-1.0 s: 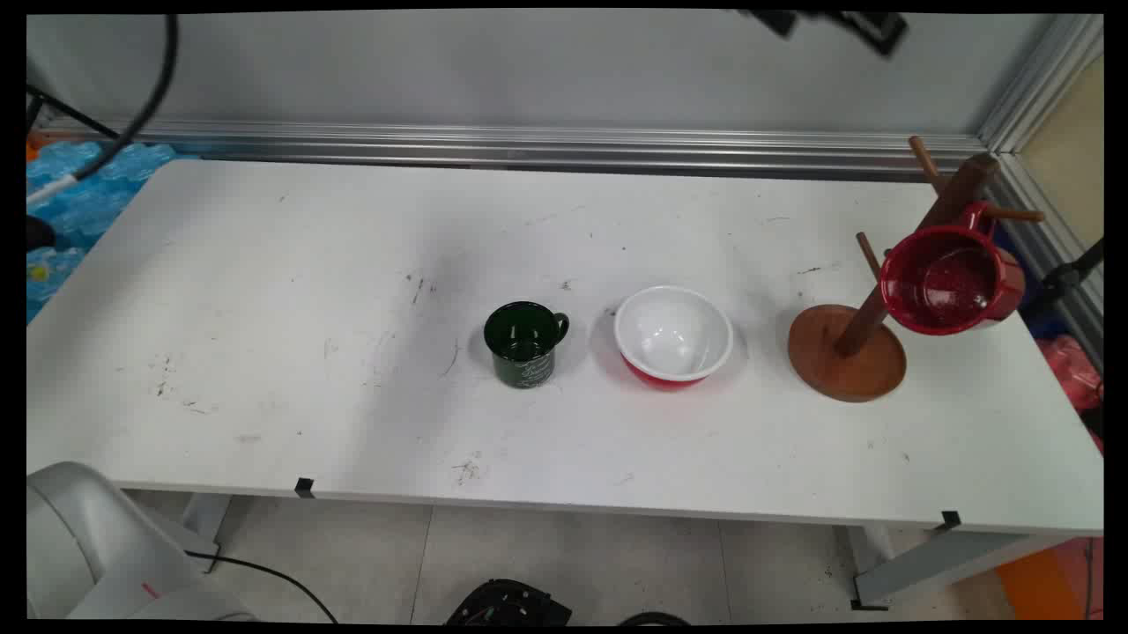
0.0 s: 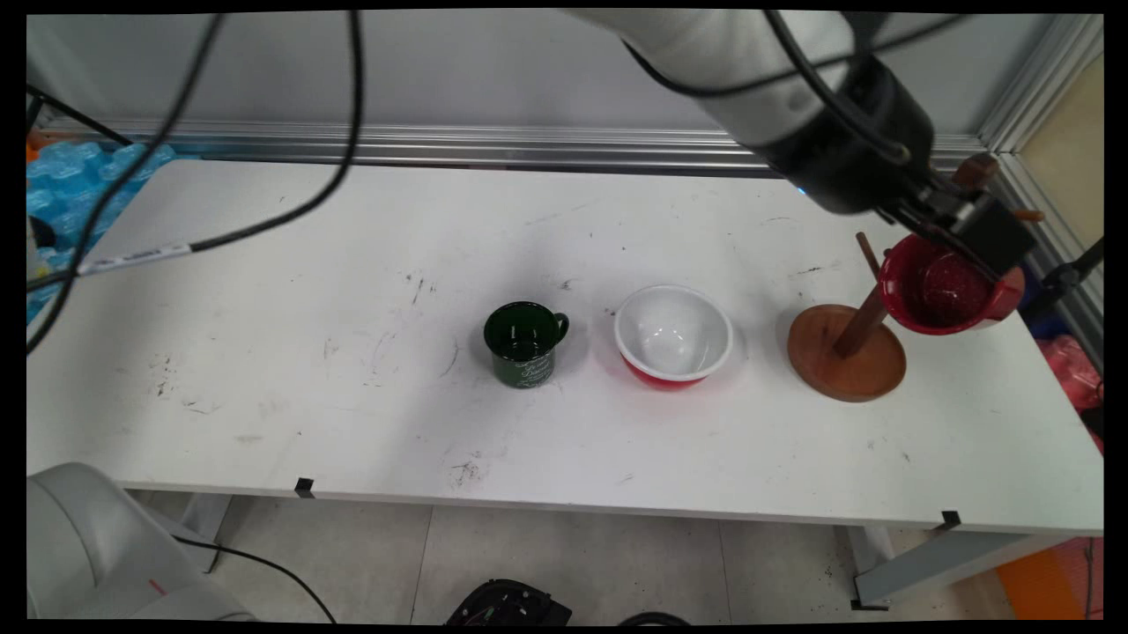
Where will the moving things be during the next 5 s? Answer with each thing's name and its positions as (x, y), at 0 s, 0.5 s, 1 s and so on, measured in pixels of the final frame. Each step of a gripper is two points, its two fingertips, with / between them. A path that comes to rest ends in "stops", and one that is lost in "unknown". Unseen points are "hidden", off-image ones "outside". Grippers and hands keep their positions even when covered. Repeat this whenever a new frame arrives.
red mug: (952, 275) (952, 275) (952, 275) (952, 275) (953, 275) (952, 272) (948, 262) (961, 253) (980, 260) (983, 261) (909, 221)
robot gripper: (1019, 264)/(955, 257) (1046, 314)/(962, 279) (1054, 331)/(965, 289) (1038, 328)/(964, 290) (1018, 319)/(971, 293) (1003, 311)/(977, 294) (999, 303)/(978, 289) (1020, 296)/(997, 282) (1044, 308)/(1020, 292) (1047, 310)/(1023, 295) (969, 269)/(946, 254)

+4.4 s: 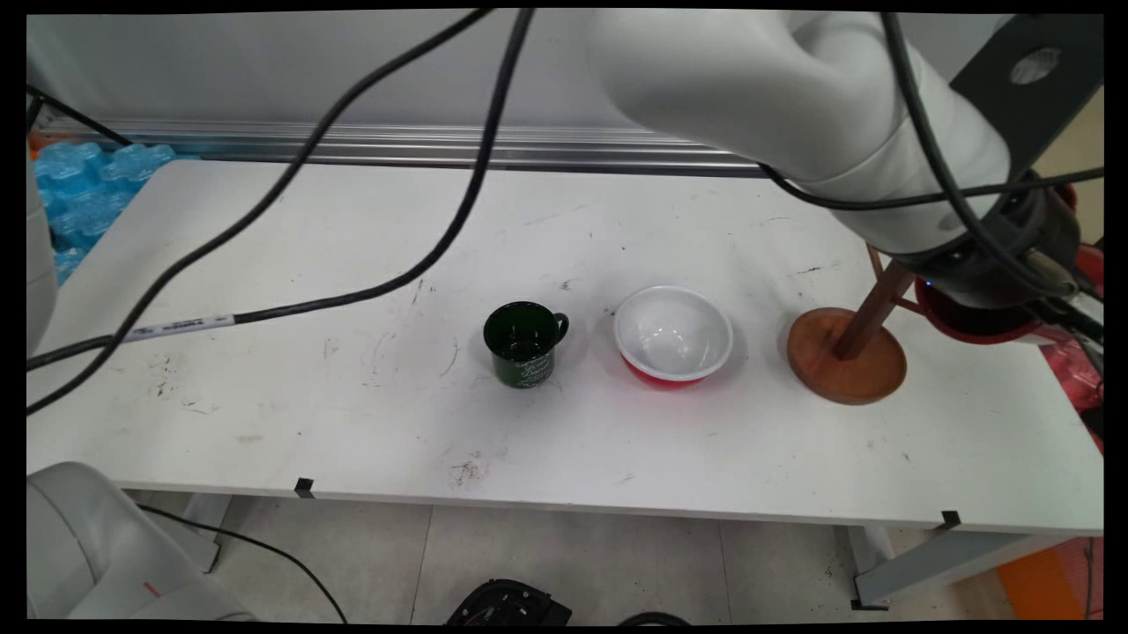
red mug: (998, 269) (924, 229) (851, 189) (749, 139) (652, 103) (589, 105) (564, 147) (539, 188) (523, 222) (522, 245) (522, 259)
robot gripper: (1063, 319)/(1038, 303) (985, 277)/(962, 263) (907, 235)/(885, 222) (794, 177)/(775, 167) (688, 133)/(671, 126) (622, 135)/(606, 128) (593, 177)/(579, 169) (565, 220)/(552, 210) (548, 253)/(531, 238) (547, 274)/(520, 249) (546, 287)/(513, 255)

